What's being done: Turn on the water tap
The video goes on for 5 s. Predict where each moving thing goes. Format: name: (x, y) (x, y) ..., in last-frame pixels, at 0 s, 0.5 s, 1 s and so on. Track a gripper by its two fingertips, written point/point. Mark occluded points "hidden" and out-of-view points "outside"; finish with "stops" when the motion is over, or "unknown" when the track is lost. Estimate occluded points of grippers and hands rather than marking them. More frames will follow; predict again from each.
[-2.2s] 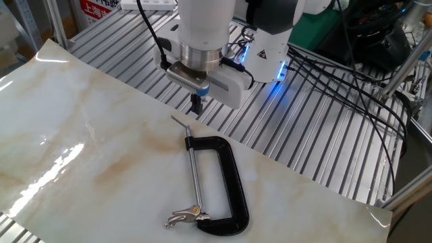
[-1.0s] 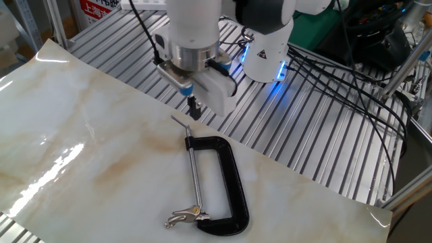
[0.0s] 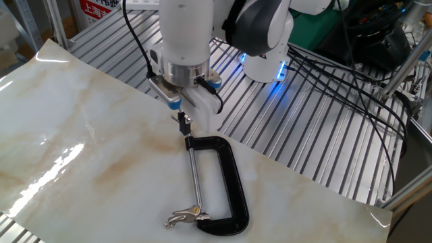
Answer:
gripper: (185, 133)/(185, 133) (186, 133)/(186, 133) (186, 133)/(186, 133) (187, 140)/(187, 140) (188, 156)/(188, 156) (185, 172)/(185, 172) (183, 179)/(183, 179) (179, 190)/(179, 190) stops

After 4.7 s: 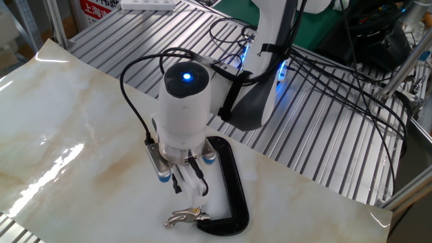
silver water tap with lever: (186, 217) (186, 217) (186, 217) (186, 217) (186, 217) (187, 218) (188, 219) (189, 220) (192, 221) stops
gripper: (178, 190)/(178, 190) (178, 194)/(178, 194) (179, 200)/(179, 200) (179, 205)/(179, 205) (176, 211)/(176, 211) (178, 215)/(178, 215) (184, 222)/(184, 222) (187, 225)/(187, 225) (193, 228)/(193, 228) (193, 228)/(193, 228) (192, 224)/(192, 224)

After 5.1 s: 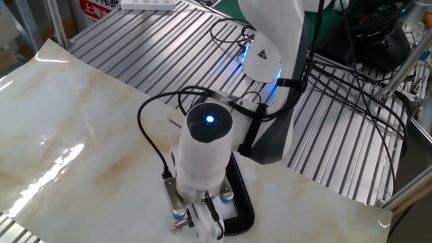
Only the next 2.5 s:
gripper: (192, 224)/(192, 224) (184, 210)/(184, 210) (177, 191)/(177, 191) (177, 185)/(177, 185) stops

